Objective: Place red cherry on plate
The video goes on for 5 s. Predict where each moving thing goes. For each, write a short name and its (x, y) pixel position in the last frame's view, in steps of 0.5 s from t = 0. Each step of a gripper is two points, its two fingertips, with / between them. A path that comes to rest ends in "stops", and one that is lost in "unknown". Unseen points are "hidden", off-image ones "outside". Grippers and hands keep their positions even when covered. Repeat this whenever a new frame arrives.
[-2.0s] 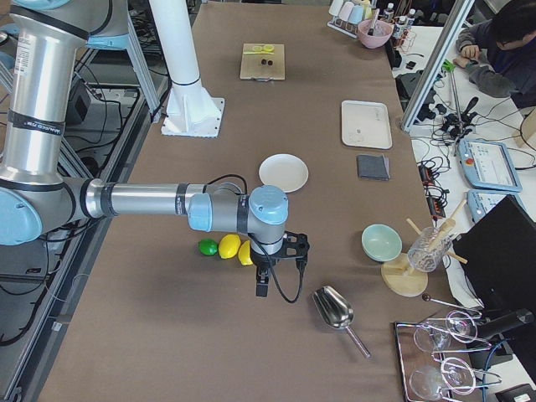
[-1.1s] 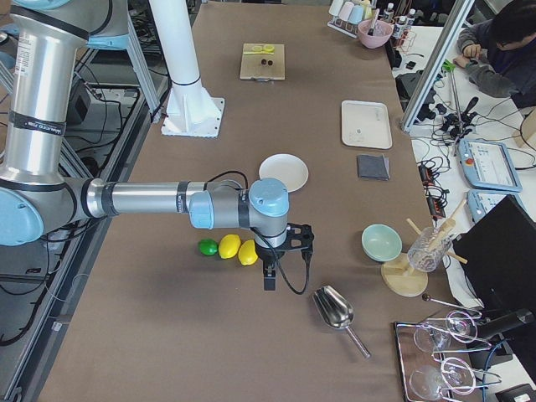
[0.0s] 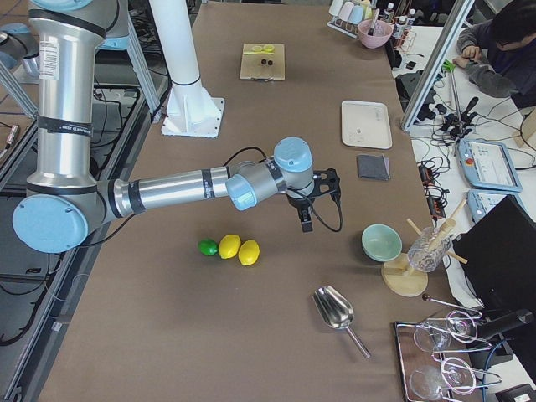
round white plate: hidden (283, 173) (283, 173) (283, 170) (286, 154) (291, 129) (291, 114) (290, 107) stops
robot's left gripper: outside outside outside/(307, 1) outside/(307, 1) outside/(307, 1) outside/(308, 1) outside/(308, 1) outside/(309, 2) (313, 3)/(309, 7) (303, 24)/(300, 27) (286, 47)/(283, 51)
robot's right gripper: (303, 202)/(307, 228) (300, 189)/(301, 211) (290, 186)/(288, 204) (282, 184)/(281, 194) (280, 175)/(279, 175) (286, 146)/(285, 147) (281, 124)/(281, 124) (283, 118)/(283, 119) (293, 112)/(289, 122) (306, 119)/(302, 134) (313, 149)/(315, 167)

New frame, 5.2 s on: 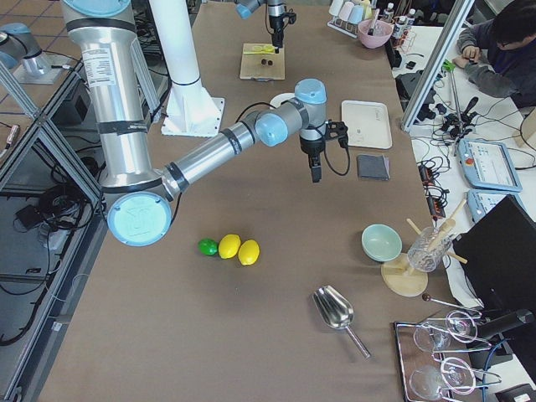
dark red cherry pair: (267, 62) (267, 62) (267, 62) (267, 62) (275, 71) (283, 81) (289, 89) (290, 95) (291, 102) (292, 106) (292, 106)
robot's left gripper: (281, 52)/(277, 57) (274, 61)/(271, 65) (271, 65)/(269, 67) (271, 66)/(269, 68) (273, 67)/(272, 67) (285, 75)/(285, 76) (294, 94)/(293, 95) (295, 99)/(294, 103) (297, 86)/(296, 94) (312, 45)/(311, 51) outside/(323, 1)
robot's right gripper: (312, 161)/(316, 181) (309, 183)/(315, 205) (308, 186)/(314, 209) (309, 187)/(314, 209) (303, 199)/(308, 222) (290, 222)/(291, 247) (285, 230)/(286, 256) (285, 233)/(285, 258) (283, 237)/(283, 263) (279, 244)/(278, 270) (278, 248)/(276, 274)

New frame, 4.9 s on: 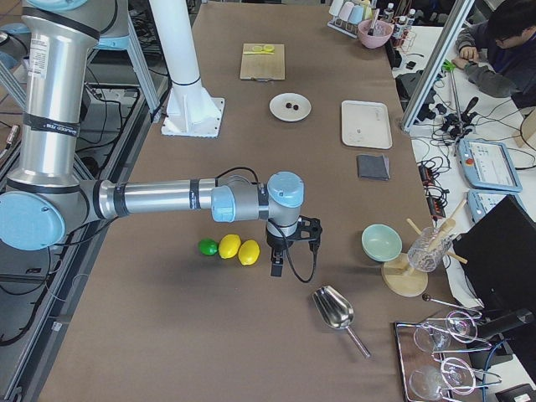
robot's left gripper: (326, 2)/(322, 11) outside outside outside outside stops
robot's right gripper: (278, 247)/(276, 273) (273, 256)/(271, 284) (267, 262)/(264, 291) stops

